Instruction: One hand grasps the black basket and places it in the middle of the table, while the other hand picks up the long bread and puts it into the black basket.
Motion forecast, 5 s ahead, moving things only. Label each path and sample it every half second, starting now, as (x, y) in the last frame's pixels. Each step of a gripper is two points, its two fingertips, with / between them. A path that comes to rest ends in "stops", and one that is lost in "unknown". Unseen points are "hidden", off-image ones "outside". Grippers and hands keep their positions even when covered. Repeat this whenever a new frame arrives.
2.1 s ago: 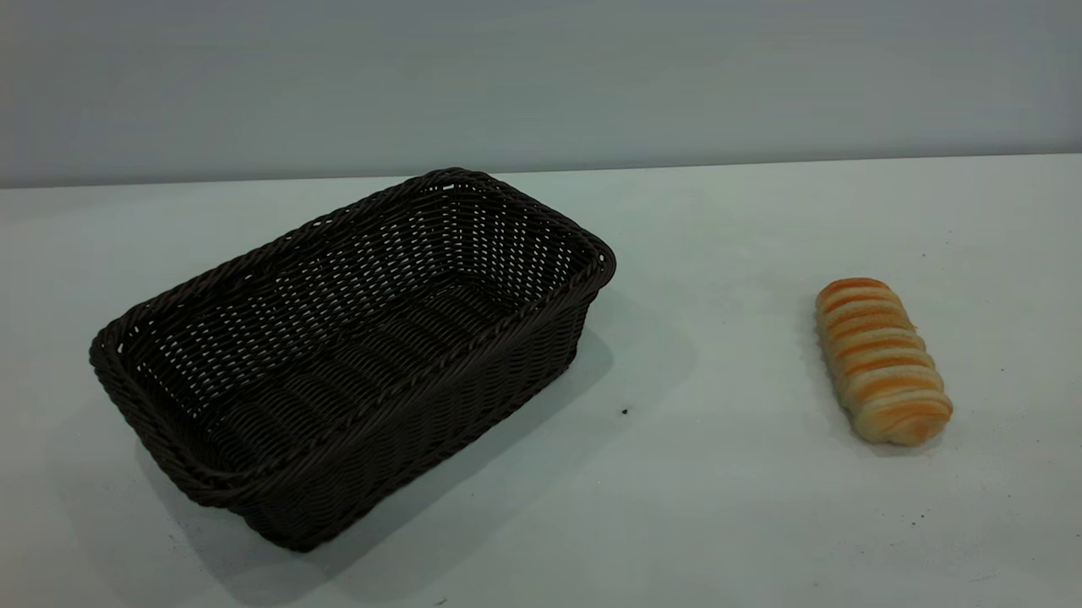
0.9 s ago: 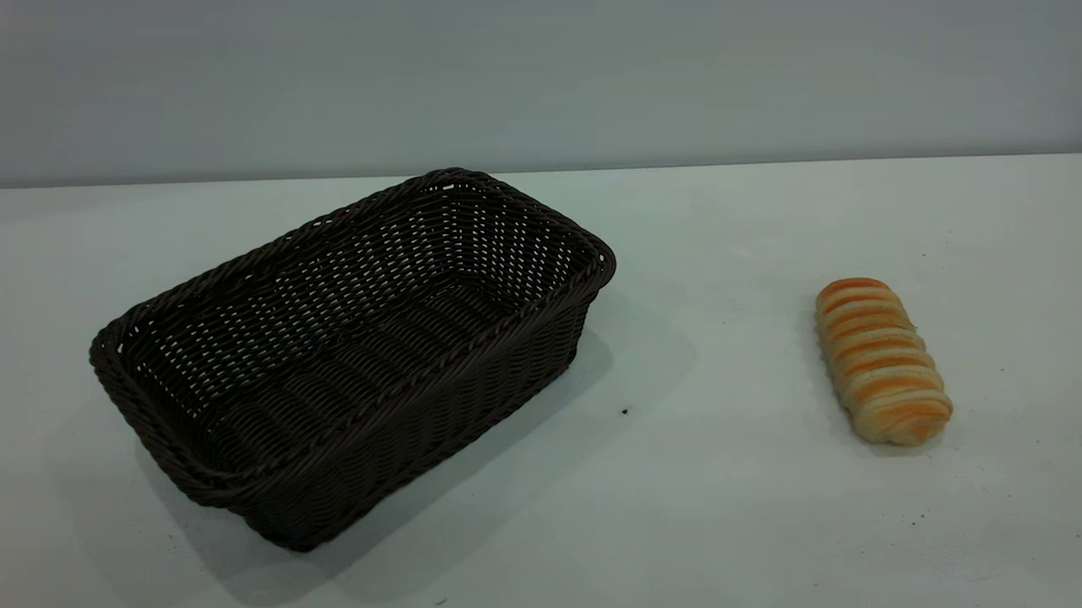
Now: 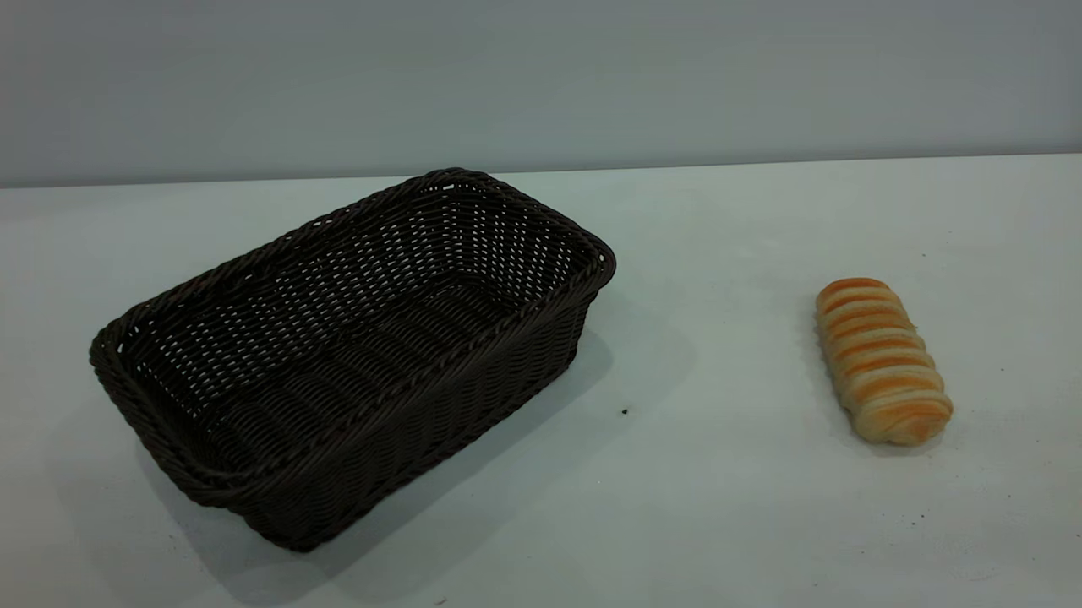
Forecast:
black wicker basket: (353, 355) (353, 355) (353, 355) (353, 355) (353, 355) (353, 355) (353, 355) (399, 341) (453, 325) (505, 310) (503, 338)
robot's left gripper: outside outside outside outside outside outside/(87, 338) (92, 417)/(174, 367) (134, 472)/(203, 427) (278, 407)/(296, 398) (329, 292)/(345, 289) (323, 326)/(343, 322)

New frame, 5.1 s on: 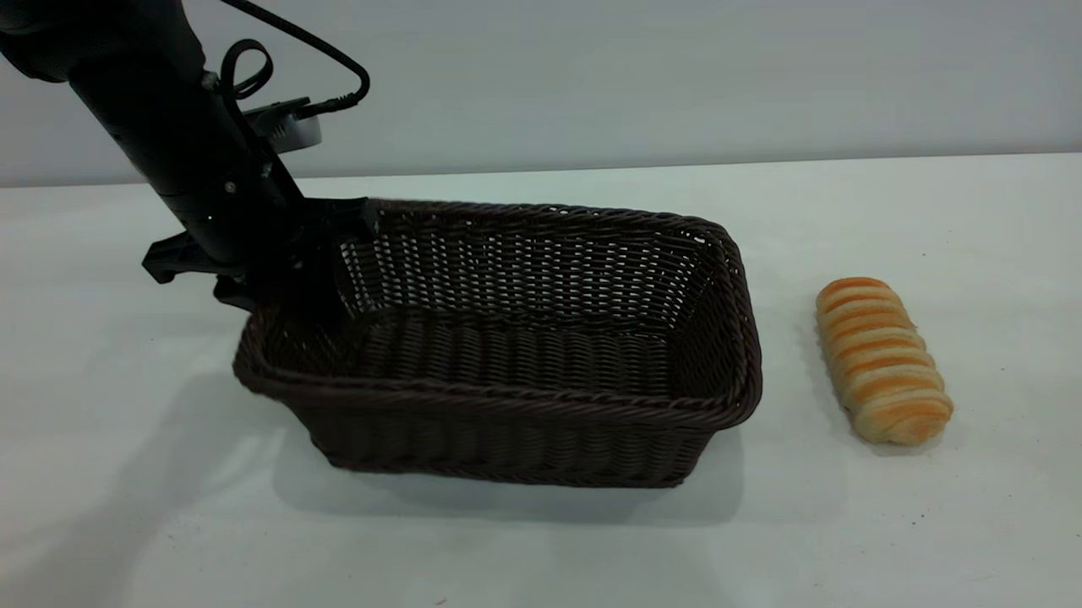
long striped bread: (882, 361) (882, 361) (882, 361) (882, 361) (882, 361) (882, 361) (888, 315) (709, 202) (644, 262) (624, 365) (624, 365)
robot's left gripper: (318, 327)/(345, 322) (271, 335)/(323, 326) (182, 116)/(241, 106) outside outside outside outside outside outside outside outside
robot's right gripper: outside outside outside outside (944, 227)/(999, 232) (872, 330)/(921, 326) (899, 350)/(904, 349) (745, 134)/(749, 133) (622, 204)/(650, 192) (1053, 48)/outside outside

